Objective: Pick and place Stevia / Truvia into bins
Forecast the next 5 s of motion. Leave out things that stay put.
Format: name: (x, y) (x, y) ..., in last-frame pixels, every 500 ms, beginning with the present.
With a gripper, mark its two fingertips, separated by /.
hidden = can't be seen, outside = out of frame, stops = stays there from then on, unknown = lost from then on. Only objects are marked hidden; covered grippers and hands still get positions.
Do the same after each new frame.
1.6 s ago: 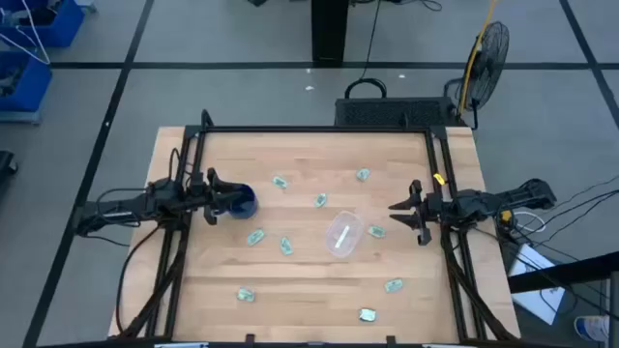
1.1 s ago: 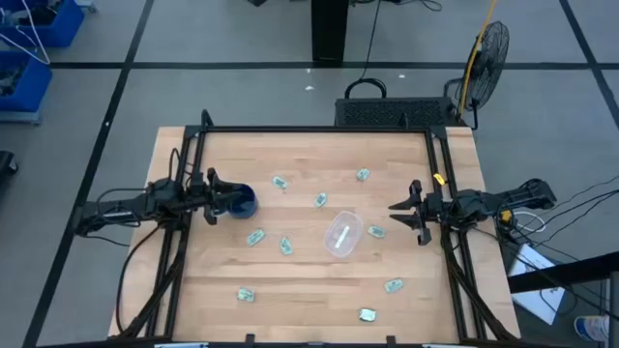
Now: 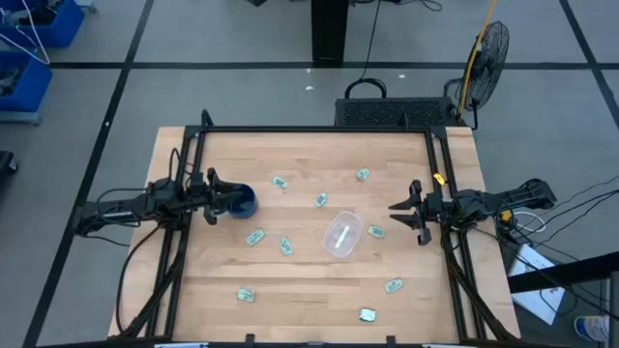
robot's left gripper: (241, 186)/(242, 193) (241, 186)/(242, 193) (241, 186)/(242, 193) (238, 179)/(238, 185) (237, 175)/(237, 181) (226, 162)/(227, 168) (266, 158)/(271, 165) (300, 164)/(305, 171) stops
robot's right gripper: (388, 217)/(387, 211) (388, 217)/(387, 211) (388, 217)/(387, 211) (388, 217)/(387, 211) (388, 217)/(387, 210) (393, 206)/(393, 199) (375, 196)/(377, 187) (370, 185)/(375, 174) (361, 180)/(365, 170) (360, 182)/(364, 174) (359, 176)/(359, 175)

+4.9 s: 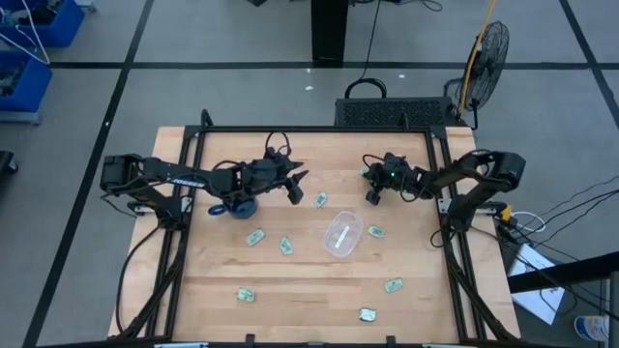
green sweetener packet: (365, 172) (356, 194) (348, 216) (346, 228) stops
robot's left gripper: (304, 164)/(308, 171) (303, 164)/(308, 171) (306, 161)/(310, 169) (295, 166)/(301, 171) (280, 167)/(286, 171) (270, 175)/(276, 179) (270, 177)/(275, 182) (276, 177)/(277, 179) (285, 177)/(286, 178) (276, 174)/(282, 179) (281, 180)/(283, 182)
robot's right gripper: (363, 175)/(363, 175) (346, 208)/(346, 208) (346, 231)/(346, 230) (339, 228)/(337, 218) (333, 216)/(331, 205) (331, 203)/(330, 192) (331, 204)/(331, 193) (333, 205)/(332, 194) (337, 197)/(338, 187) (342, 195)/(343, 185) (348, 194)/(350, 184)

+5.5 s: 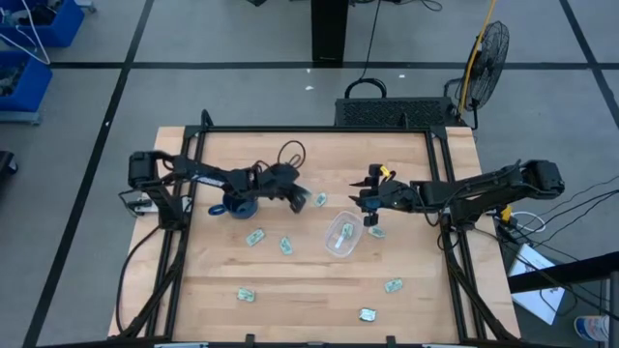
green sweetener packet: (376, 232) (376, 232) (376, 232) (376, 232) (376, 232) (373, 230) (364, 229) (349, 226) (344, 226) stops
robot's left gripper: (306, 192)/(306, 192) (338, 221)/(338, 222) (340, 226)/(341, 229) (314, 193)/(315, 197) (302, 161)/(303, 165) (294, 141)/(296, 145) (293, 140)/(295, 144) (292, 145)/(294, 149) (287, 169)/(288, 172) (277, 201)/(278, 205) (265, 220)/(266, 224)
robot's right gripper: (350, 194)/(351, 184) (370, 194)/(371, 184) (370, 202)/(372, 192) (381, 226)/(382, 217) (379, 231)/(382, 223) (378, 231)/(378, 230) (366, 228)/(366, 228) (347, 225)/(347, 225) (340, 224)/(340, 217) (322, 203)/(322, 194) (322, 198)/(320, 191)

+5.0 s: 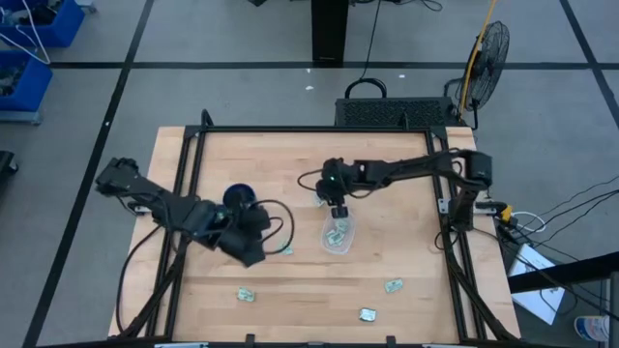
green sweetener packet: (320, 200) (320, 200) (320, 200) (321, 200) (321, 199) (321, 196) hidden hidden (337, 241) stops
robot's left gripper: (265, 220)/(266, 224) (250, 230)/(251, 234) (247, 239)/(247, 243) (246, 241)/(247, 245) (246, 241)/(247, 246) (246, 241)/(247, 246) (248, 243)/(248, 247) (252, 249)/(253, 253) (253, 249)/(254, 254) (256, 235)/(257, 239) (271, 229)/(272, 233)
robot's right gripper: (322, 198)/(320, 191) (322, 193)/(321, 185) (318, 194)/(316, 186) (323, 205)/(321, 194) (323, 203)/(321, 195) (323, 193)/(323, 189) (346, 249)/(343, 244) (341, 242)/(339, 234) (339, 238)/(337, 229) (332, 235)/(329, 222) (346, 224)/(343, 210)

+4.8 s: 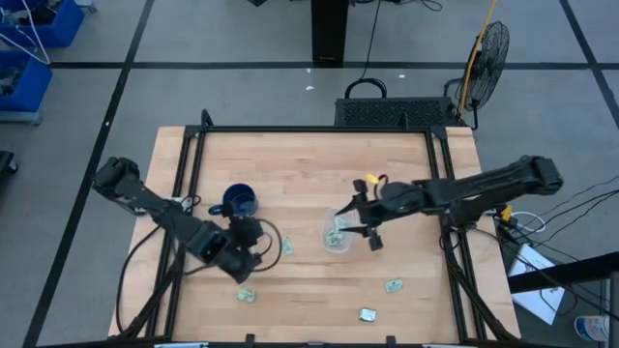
robot's left gripper: (260, 223)/(262, 227) (279, 229)/(279, 233) (275, 235)/(276, 239) (262, 245)/(264, 249) (255, 241)/(257, 244) (251, 235)/(252, 239) (251, 235)/(252, 238) (253, 233)/(254, 236) (257, 238)/(257, 238) (255, 236)/(257, 242) (248, 232)/(250, 240)
robot's right gripper: (341, 228)/(337, 215) (350, 224)/(348, 211) (348, 225)/(346, 211) (342, 209)/(341, 195) stops

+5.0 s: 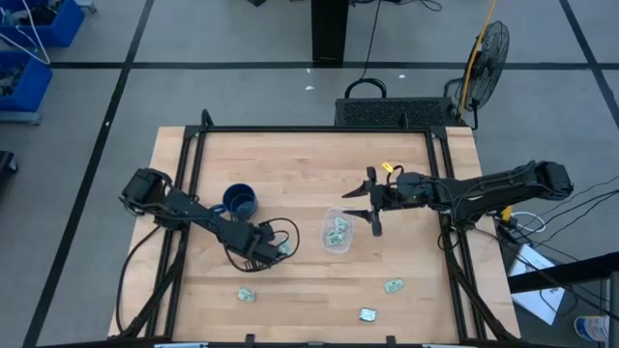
robot's left gripper: (248, 232)/(250, 240) (248, 229)/(249, 235) (255, 235)/(255, 235) (292, 244)/(292, 244) (328, 234)/(328, 234) (332, 217)/(332, 217) (331, 213)/(331, 219) (306, 218)/(306, 226) (267, 261)/(268, 269) (251, 290)/(251, 298) (248, 291)/(247, 298)
robot's right gripper: (343, 210)/(343, 197) (343, 210)/(343, 197) (343, 210)/(343, 197) (352, 219)/(350, 207) (372, 224)/(369, 213) (373, 225)/(370, 214) (373, 225)/(370, 214) (370, 219)/(365, 207) stops

